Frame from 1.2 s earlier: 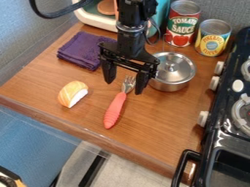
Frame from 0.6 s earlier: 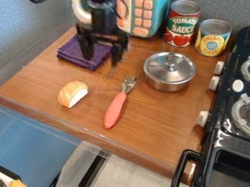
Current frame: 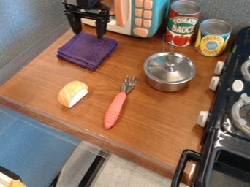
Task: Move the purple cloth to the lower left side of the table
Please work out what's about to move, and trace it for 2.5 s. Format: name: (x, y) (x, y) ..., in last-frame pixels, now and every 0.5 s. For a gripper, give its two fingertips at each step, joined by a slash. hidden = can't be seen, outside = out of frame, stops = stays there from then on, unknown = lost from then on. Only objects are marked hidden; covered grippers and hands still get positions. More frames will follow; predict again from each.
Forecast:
purple cloth: (87, 51) (87, 51) (82, 54) (69, 60) (48, 73) (36, 82)
black robot gripper: (77, 34)/(100, 38) (77, 41)/(101, 46) (72, 47)/(95, 53) (60, 55)/(81, 62) (39, 67)/(61, 74) (27, 76)/(49, 83)

